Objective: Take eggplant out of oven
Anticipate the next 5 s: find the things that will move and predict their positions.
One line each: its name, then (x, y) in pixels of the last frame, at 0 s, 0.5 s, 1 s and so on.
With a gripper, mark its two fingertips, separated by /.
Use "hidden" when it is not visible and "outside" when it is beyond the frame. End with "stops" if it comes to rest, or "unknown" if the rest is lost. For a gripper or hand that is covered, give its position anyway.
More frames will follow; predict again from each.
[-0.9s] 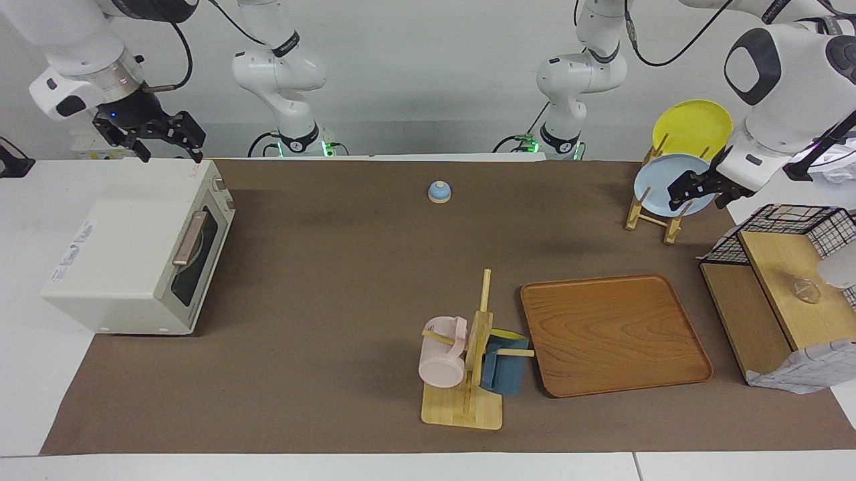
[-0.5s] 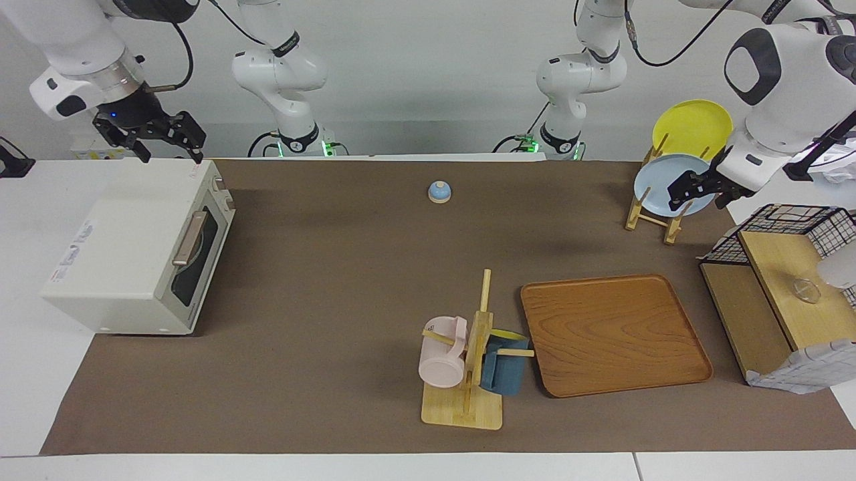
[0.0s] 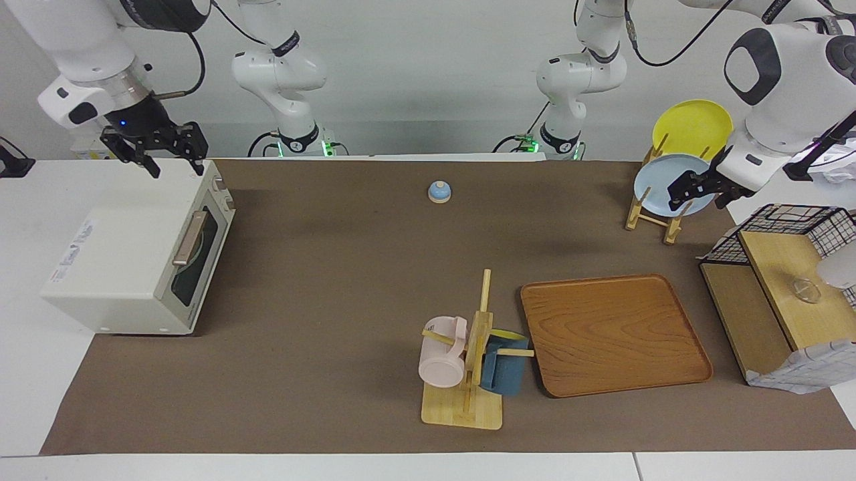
oven door with glass window: (199, 257) (199, 257) (199, 257) (211, 263) (239, 274) stops
pale green plate: hidden hidden hidden (179, 251) (191, 250) (197, 251) (203, 254) (205, 255) (203, 255) (276, 247) (377, 252)
dark purple eggplant: hidden hidden hidden hidden hidden (179, 262) (182, 263) (183, 263) (183, 263) (248, 256) (353, 259)
robot's right gripper: (164, 170)/(206, 168) (201, 215)/(203, 215) (195, 231)/(195, 230) (229, 243)/(229, 243) (276, 284)/(277, 284) (296, 286)/(309, 286) (232, 239)/(255, 242) (235, 247)/(255, 248) (236, 248)/(248, 248) (286, 240)/(287, 240) (427, 245)/(428, 246)

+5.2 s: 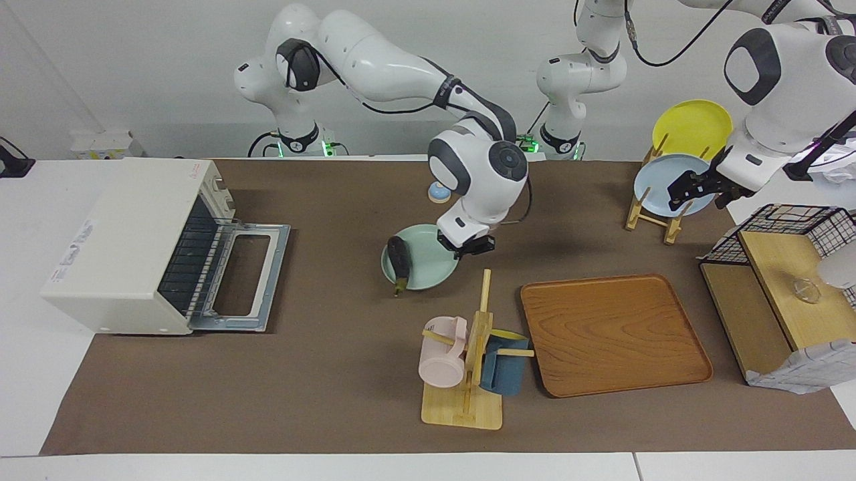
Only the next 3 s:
oven door with glass window: (241, 277) (241, 277) (241, 277) (241, 277) (241, 277) (233, 273) (213, 264)
pale green plate: (420, 257) (452, 266) stops
dark purple eggplant: (399, 262) (437, 270) (437, 270) (437, 270) (437, 270) (477, 281) (576, 311)
robot's left gripper: (675, 207)/(719, 205) (675, 207)/(719, 205) (630, 240)/(669, 233) (494, 287)/(527, 280) (437, 279)/(467, 272) (440, 270)/(454, 267) (562, 310)/(577, 306)
robot's right gripper: (459, 255)/(460, 255) (475, 264)/(488, 267) (356, 250)/(384, 253) (316, 262)/(317, 262) (295, 267)/(295, 267) (284, 269)/(285, 269) (251, 242)/(253, 242)

